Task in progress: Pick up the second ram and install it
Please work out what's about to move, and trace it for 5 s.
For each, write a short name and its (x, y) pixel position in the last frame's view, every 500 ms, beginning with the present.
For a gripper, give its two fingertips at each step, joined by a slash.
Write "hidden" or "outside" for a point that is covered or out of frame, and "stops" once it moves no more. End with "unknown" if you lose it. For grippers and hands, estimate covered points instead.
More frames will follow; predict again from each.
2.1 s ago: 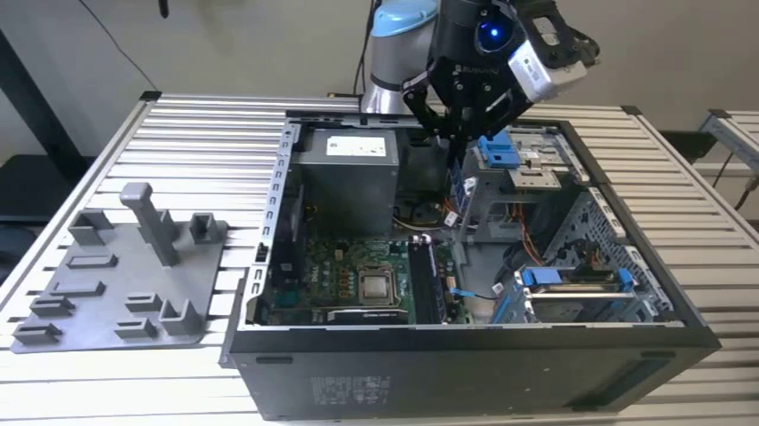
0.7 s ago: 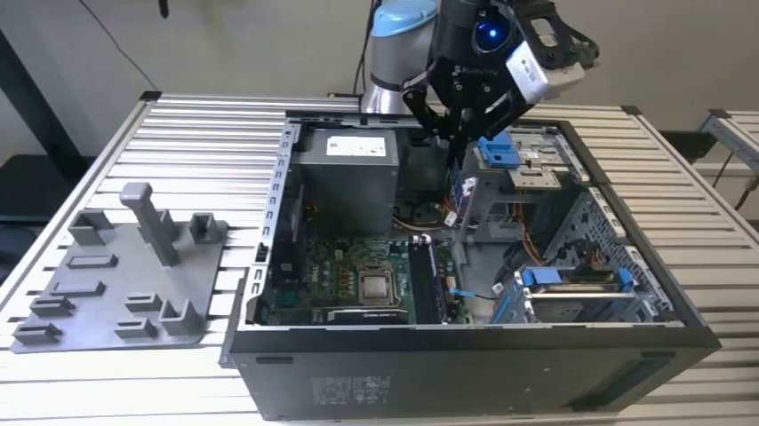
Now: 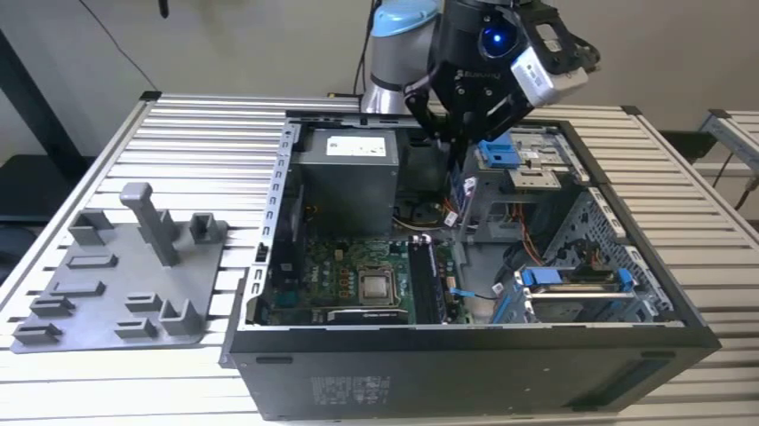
black RAM stick: (457, 175) (456, 179) (455, 181) (455, 182) (455, 183) (454, 185) (453, 188) (453, 191) (452, 195) (451, 198) (451, 202)
gripper: (454, 165)/(451, 165) (452, 168)/(448, 168) (452, 168)/(448, 168) (452, 169)/(448, 169) (452, 170)/(448, 170) (451, 171)/(448, 171) (451, 173)/(447, 173) (450, 175)/(447, 175) (450, 178)/(446, 178) (449, 182)/(445, 181) (448, 184)/(445, 184)

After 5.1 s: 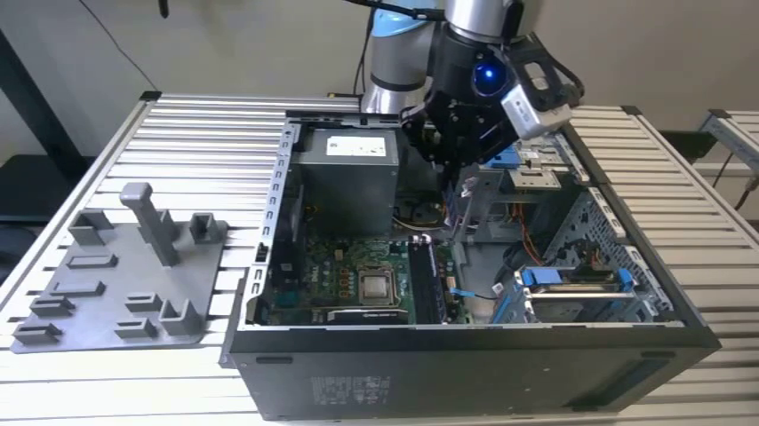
black RAM stick: (451, 202) (450, 205) (449, 207) (449, 210) (448, 213) (448, 218) (447, 224) (446, 229) (445, 233) stops
gripper: (448, 185)/(445, 185) (448, 187)/(444, 186) (447, 188)/(444, 188) (447, 191)/(443, 191) (446, 196)/(443, 196) (446, 201)/(442, 201) (444, 206)/(441, 206) (443, 211)/(440, 211) (442, 215)/(439, 215) stops

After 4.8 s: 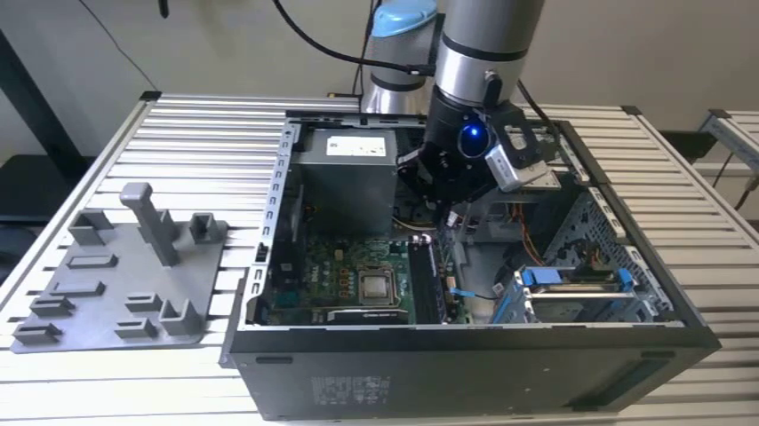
black RAM stick: (444, 238) (443, 240) (442, 242) (441, 245) (440, 249) (439, 252) (439, 253) (435, 255) (430, 259) (427, 262) (425, 265)
gripper: (441, 219)/(438, 219) (441, 222)/(438, 222) (440, 224)/(437, 224) (440, 226)/(437, 226) (439, 230)/(436, 230) (438, 233)/(435, 233) (438, 234)/(435, 234) (434, 235)/(431, 235) (429, 239)/(426, 239) (427, 242)/(424, 242) (425, 245)/(422, 245)

